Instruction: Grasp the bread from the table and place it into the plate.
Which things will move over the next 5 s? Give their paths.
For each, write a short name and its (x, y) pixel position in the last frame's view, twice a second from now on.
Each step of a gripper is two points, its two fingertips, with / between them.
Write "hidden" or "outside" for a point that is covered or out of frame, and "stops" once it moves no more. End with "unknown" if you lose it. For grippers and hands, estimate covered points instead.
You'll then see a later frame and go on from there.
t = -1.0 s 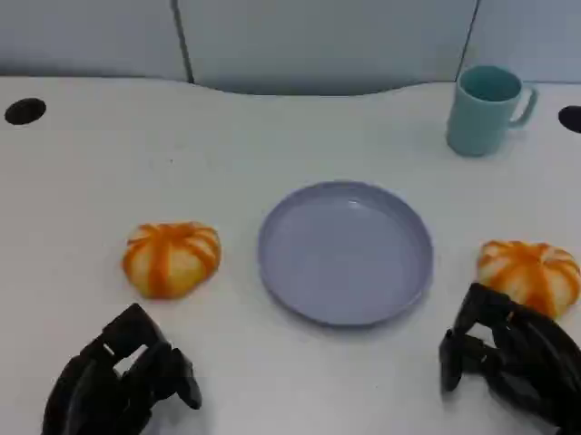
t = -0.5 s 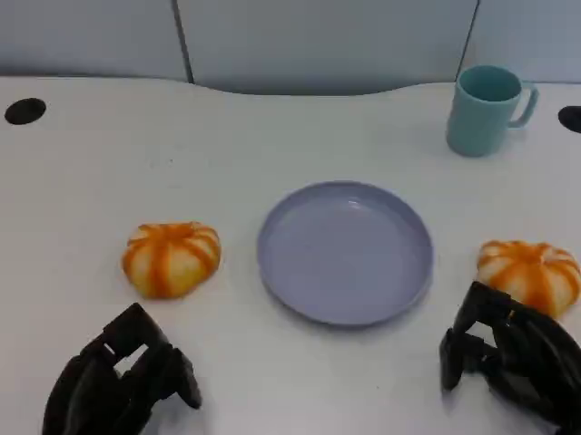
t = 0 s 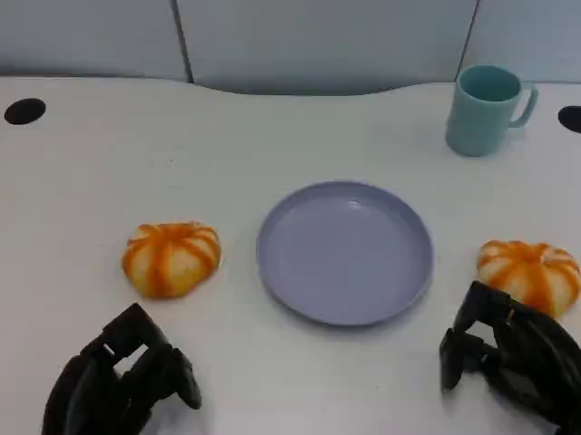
orange-striped round bread: (171, 259) (171, 259) (171, 259) (171, 259) (171, 259) (172, 258) (176, 254) (178, 251) (176, 241) (194, 231) (244, 218)
left gripper: (196, 406)/(176, 359) (189, 373)/(207, 314) (166, 340)/(192, 242) (170, 311)/(195, 200) (169, 296)/(192, 206) (174, 283)/(189, 216) (178, 281)/(192, 223) (180, 280)/(193, 224) (183, 272)/(188, 218) (202, 263)/(205, 209) (246, 253)/(254, 198)

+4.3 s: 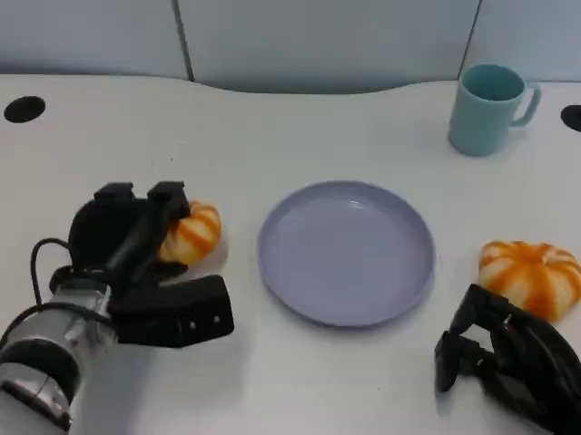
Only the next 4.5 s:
orange-striped round bread: (174, 236) (224, 223) (274, 210) (314, 204) (319, 221) (325, 238) (329, 251) stops
left gripper: (185, 267)/(185, 214) (228, 257)/(234, 203) (271, 247)/(283, 191) (308, 240)/(325, 181) (319, 251)/(340, 176) (330, 261)/(355, 172) (330, 268)/(354, 171) (289, 260)/(289, 186) (248, 273)/(229, 219) (215, 368)/(187, 323)

